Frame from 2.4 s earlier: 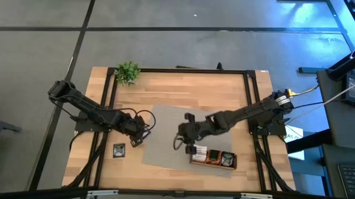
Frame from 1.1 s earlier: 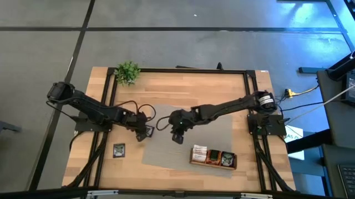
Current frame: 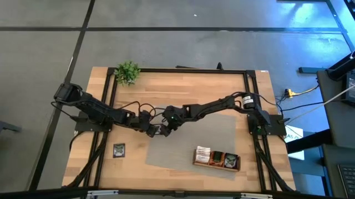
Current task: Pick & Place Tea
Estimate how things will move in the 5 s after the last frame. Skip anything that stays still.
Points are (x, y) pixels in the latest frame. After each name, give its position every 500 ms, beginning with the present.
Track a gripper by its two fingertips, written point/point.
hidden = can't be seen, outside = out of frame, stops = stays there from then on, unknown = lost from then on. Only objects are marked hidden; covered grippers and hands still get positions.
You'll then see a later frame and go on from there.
dark tea bag packet: (157, 130) (157, 130) (157, 130) (162, 124) (172, 114) (181, 104) (195, 103) (194, 130) stops
robot's left gripper: (151, 128)/(154, 130) (151, 128)/(154, 130) (151, 128)/(154, 129) (151, 127)/(154, 129) (153, 121)/(156, 124) (158, 111)/(158, 115) (172, 115)/(170, 119) (196, 123)/(195, 129) (188, 125)/(190, 129) (190, 125)/(190, 125) (189, 126)/(189, 126)
robot's right gripper: (160, 134)/(165, 129) (158, 131)/(164, 128) (157, 132)/(162, 130) (159, 130)/(161, 129) (160, 127)/(160, 126) (177, 110)/(178, 109) (198, 107)/(199, 106) (204, 116)/(204, 116) (205, 126)/(205, 126) (204, 127)/(206, 125) (197, 132)/(202, 127)

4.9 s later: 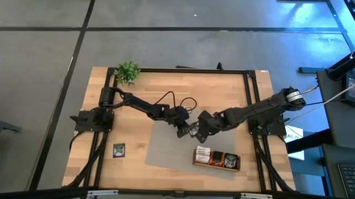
dark tea bag packet: (194, 130) (194, 130) (194, 130) (194, 129) (194, 129) (194, 130) (198, 126) (206, 127) (204, 131) (196, 130) (190, 127)
robot's left gripper: (189, 126)/(189, 126) (188, 127)/(188, 127) (187, 128)/(187, 128) (187, 128)/(187, 128) (187, 128)/(187, 128) (188, 127)/(188, 127) (191, 118)/(191, 120) (192, 121)/(192, 126) (194, 135)/(193, 142) (192, 124)/(191, 133) (191, 124)/(190, 133)
robot's right gripper: (199, 132)/(203, 127) (198, 134)/(203, 131) (198, 133)/(203, 133) (197, 131)/(201, 131) (196, 130)/(199, 130) (198, 131)/(198, 131) (197, 127)/(197, 127) (211, 125)/(211, 125) (217, 131)/(217, 131) (204, 132)/(204, 131) (197, 128)/(197, 128)

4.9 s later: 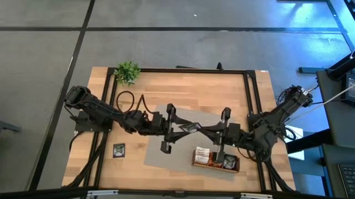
dark tea bag packet: (190, 128) (189, 125) (189, 123) (191, 125) (197, 131) (198, 134) (197, 134) (206, 138) (230, 163) stops
robot's left gripper: (191, 124)/(190, 133) (190, 125)/(189, 134) (189, 125)/(188, 129) (190, 125)/(190, 126) (195, 133)/(195, 134) (196, 136)/(196, 136) (196, 135)/(196, 136) (194, 133)/(194, 136) (192, 131)/(191, 136) stops
robot's right gripper: (197, 129)/(197, 129) (197, 125)/(197, 124) (195, 124)/(195, 124) (195, 131)/(196, 126) (211, 138)/(212, 126) (201, 138)/(201, 128) (200, 135)/(200, 132) (205, 136)/(205, 136) (229, 162)/(229, 162) stops

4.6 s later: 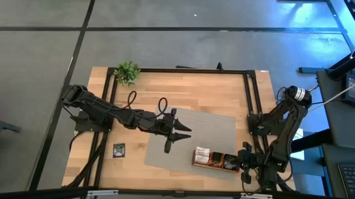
dark tea bag packet: (119, 150) (119, 150) (119, 150) (119, 150) (119, 150) (119, 150) (119, 150) (119, 150) hidden hidden (136, 137)
robot's left gripper: (192, 131)/(191, 136) (191, 131)/(191, 136) (191, 131)/(191, 136) (188, 133)/(187, 138) (137, 144)/(139, 147) (119, 147)/(121, 151) (117, 153)/(119, 156) (116, 152)/(119, 155) (120, 148)/(122, 152) (127, 143)/(129, 146) (134, 137)/(136, 140)
robot's right gripper: (231, 162)/(231, 162) (229, 162)/(229, 161) (231, 163)/(231, 163) (230, 166)/(230, 161) (217, 160)/(217, 155) (205, 151)/(205, 146) (204, 149)/(204, 143) (202, 142)/(202, 137) (197, 136)/(198, 131) (184, 131)/(185, 127) (182, 125)/(183, 121)

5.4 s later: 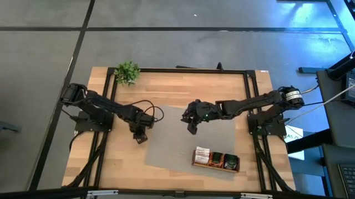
dark tea bag packet: (140, 133) (147, 127) (152, 124) (154, 122) stops
robot's left gripper: (138, 133)/(140, 136) (147, 127)/(148, 130) (152, 123)/(152, 127) (153, 122)/(154, 125) (154, 122)/(155, 126) (154, 122)/(155, 126) (154, 121)/(155, 124) (151, 121)/(152, 125) stops
robot's right gripper: (181, 120)/(182, 116) (174, 112)/(176, 108) (164, 116)/(166, 114) (160, 118)/(163, 117) (160, 119)/(163, 117) (160, 118)/(163, 116) (158, 117)/(160, 114) (166, 121)/(167, 117) (164, 120)/(166, 117) (163, 122)/(165, 120) (161, 123)/(164, 121)

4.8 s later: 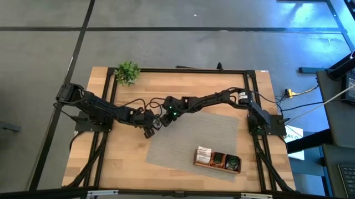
dark tea bag packet: (156, 123) (156, 123) (163, 119) (171, 115) (192, 130) (216, 150) (235, 165) (234, 164) stops
robot's left gripper: (152, 123)/(153, 126) (152, 123)/(153, 126) (152, 121)/(154, 124) (153, 109)/(154, 112) (152, 104)/(153, 107) (153, 106)/(154, 109) (154, 109)/(156, 111) (156, 109)/(158, 111) (156, 109)/(158, 111) (156, 109)/(158, 112) (162, 103)/(162, 106)
robot's right gripper: (161, 123)/(164, 121) (162, 121)/(163, 120) (163, 119)/(163, 119) (170, 110)/(170, 110) (202, 135)/(202, 135) (232, 164)/(232, 164) (240, 164)/(240, 164) (237, 165)/(237, 165) (237, 168)/(237, 167) (240, 165)/(241, 162) (231, 148)/(231, 146)

